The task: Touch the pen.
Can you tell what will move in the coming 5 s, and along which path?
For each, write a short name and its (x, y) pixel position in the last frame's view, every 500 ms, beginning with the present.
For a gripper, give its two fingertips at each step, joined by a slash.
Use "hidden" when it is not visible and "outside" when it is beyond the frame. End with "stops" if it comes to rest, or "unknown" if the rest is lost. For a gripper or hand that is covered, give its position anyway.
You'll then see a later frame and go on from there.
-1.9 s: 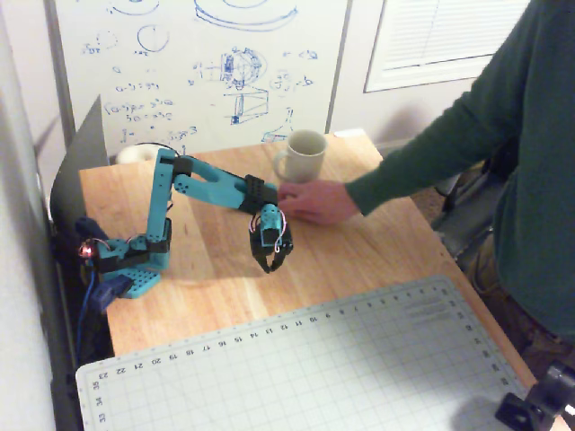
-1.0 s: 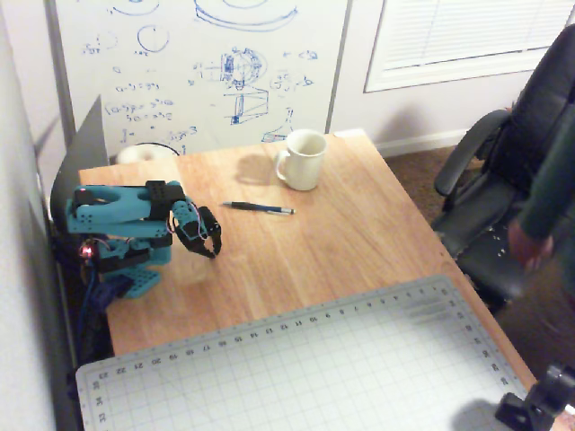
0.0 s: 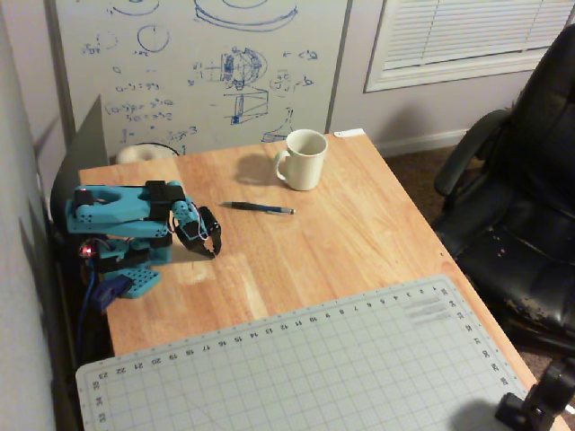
black robot gripper: (213, 258)/(217, 254) (213, 257)/(217, 254) (222, 249)/(227, 246) (245, 231)/(249, 228) (268, 212)/(272, 209) (273, 211)/(278, 208) (272, 210)/(276, 207) (270, 205)/(274, 202) stops

